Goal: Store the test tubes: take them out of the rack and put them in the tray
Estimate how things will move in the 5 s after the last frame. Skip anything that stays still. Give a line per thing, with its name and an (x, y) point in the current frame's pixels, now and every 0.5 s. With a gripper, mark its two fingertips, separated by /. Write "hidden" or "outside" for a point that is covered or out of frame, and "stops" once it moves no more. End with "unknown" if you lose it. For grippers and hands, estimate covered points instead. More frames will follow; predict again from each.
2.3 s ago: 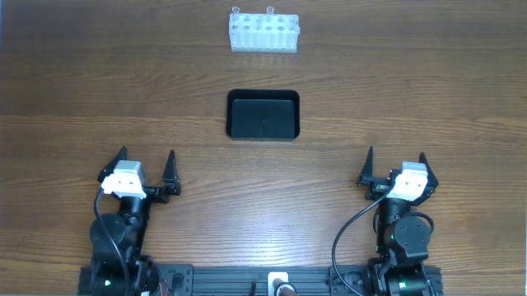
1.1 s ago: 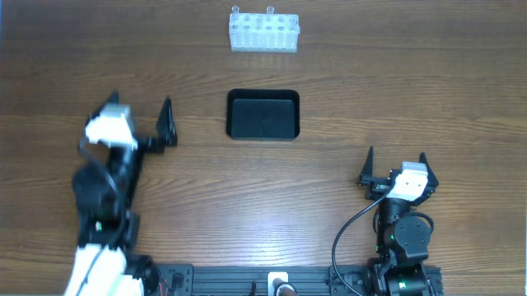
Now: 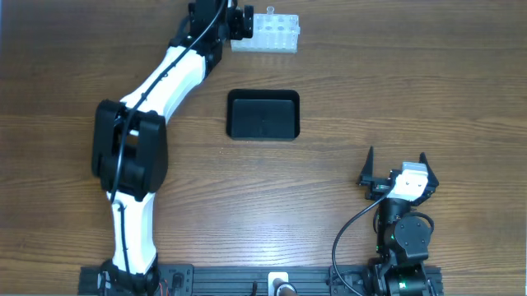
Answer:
clear test tube: hidden hidden hidden hidden hidden hidden hidden (247, 102) (242, 108) (238, 116) (240, 120)
robot's left gripper: (211, 5)/(248, 8) (215, 2)/(247, 4) (228, 6)/(249, 8) (234, 6)/(244, 7) (236, 6)/(240, 6) (236, 4)/(241, 5) outside (249, 72)/(254, 71) (241, 86)/(246, 85) (236, 93)/(240, 93) (238, 99)/(244, 99)

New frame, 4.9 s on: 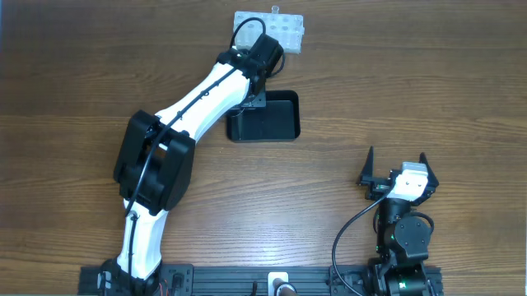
clear test tube: hidden hidden hidden hidden hidden hidden hidden hidden hidden (249, 72) (254, 91)
robot's left gripper: (238, 100)/(242, 100) (238, 84)/(252, 83) (248, 14)/(275, 14) (242, 21)/(268, 22) (250, 14)/(275, 15) (257, 13)/(274, 14) (263, 12)/(271, 13) (265, 12)/(270, 13) (265, 12)/(269, 12) outside (257, 75)/(261, 75)

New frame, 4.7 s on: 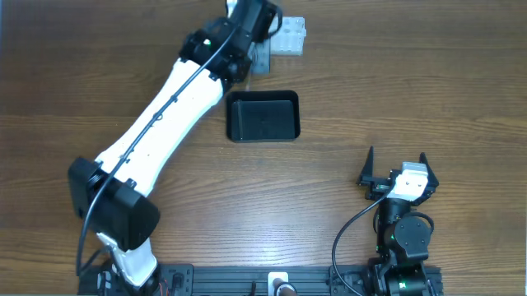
clear test tube: (249, 72) (257, 104) (249, 111) (249, 118) (250, 120) (246, 120) stops
robot's left gripper: (246, 49)/(251, 49) (256, 85)/(261, 85) (248, 91)/(252, 91) (248, 98)/(252, 98) (244, 98)/(257, 97) (208, 1)/(247, 0) (84, 26)/(141, 19) (111, 115)/(158, 115) (116, 134)/(162, 135) (124, 149)/(167, 149) (125, 149)/(168, 149)

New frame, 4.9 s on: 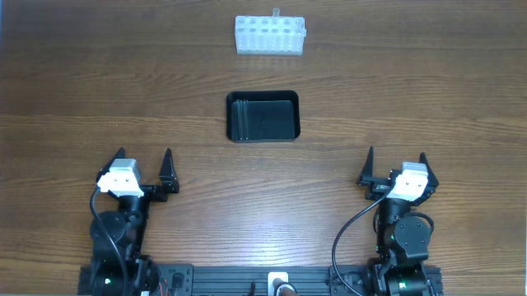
robot's right gripper: (374, 148)/(421, 154) (374, 148)/(421, 154) (380, 140)/(429, 148) (338, 90)/(383, 86) (252, 56)/(290, 45) (243, 25)/(280, 23) (249, 15)/(286, 13) (258, 11)/(287, 9) (259, 11)/(284, 10) (265, 12)/(279, 11) (272, 11)/(281, 10)

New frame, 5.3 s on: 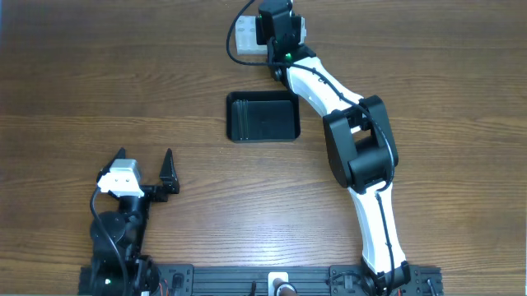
clear test tube: hidden hidden hidden (271, 54) (266, 82) (264, 108) (265, 117) (263, 119) (268, 119) (279, 119) (289, 119)
robot's right gripper: (274, 11)/(280, 11) (275, 11)/(278, 11) outside outside (261, 67)/(263, 67) (263, 90)/(265, 90) (264, 99)/(266, 99) (262, 98)/(267, 99) (257, 99)/(271, 100) (249, 63)/(284, 60) (275, 5)/(316, 2)

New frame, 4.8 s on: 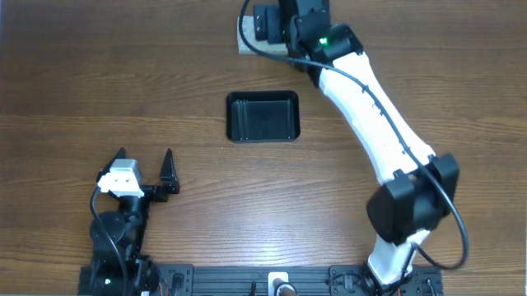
clear test tube: hidden hidden hidden hidden hidden hidden hidden hidden (287, 62) (278, 98) (269, 108)
robot's right gripper: (264, 9)/(308, 5) (286, 6)/(324, 4) (292, 11)/(321, 10) (293, 17)/(314, 15) (292, 19)/(308, 17) (297, 18)/(303, 18) (298, 18)/(301, 18) outside outside (275, 77)/(278, 77) (267, 87)/(270, 87)

